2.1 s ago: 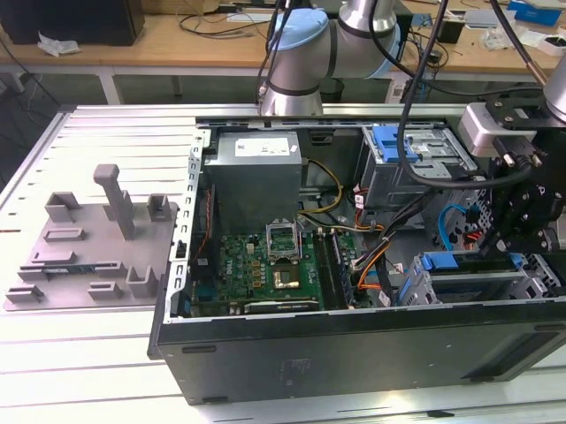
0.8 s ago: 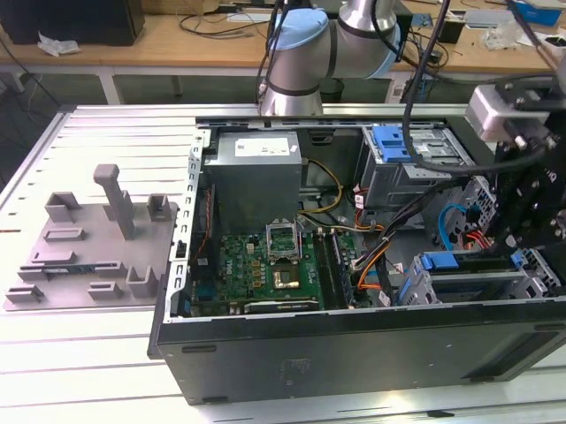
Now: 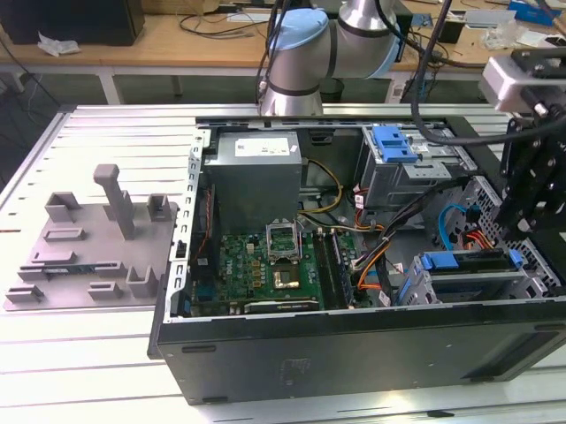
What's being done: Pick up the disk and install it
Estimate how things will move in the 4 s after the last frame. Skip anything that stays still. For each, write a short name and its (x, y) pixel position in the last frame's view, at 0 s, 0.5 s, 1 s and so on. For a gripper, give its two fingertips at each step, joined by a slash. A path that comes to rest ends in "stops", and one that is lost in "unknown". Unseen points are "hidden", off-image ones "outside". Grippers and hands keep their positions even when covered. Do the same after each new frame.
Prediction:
gripper: (506, 217)/(514, 232) (507, 216)/(515, 232) (507, 216)/(515, 232) (507, 216)/(515, 231) (501, 206)/(509, 220) (497, 203)/(505, 215) (493, 201)/(502, 213) (490, 204)/(499, 215) (486, 205)/(495, 216)

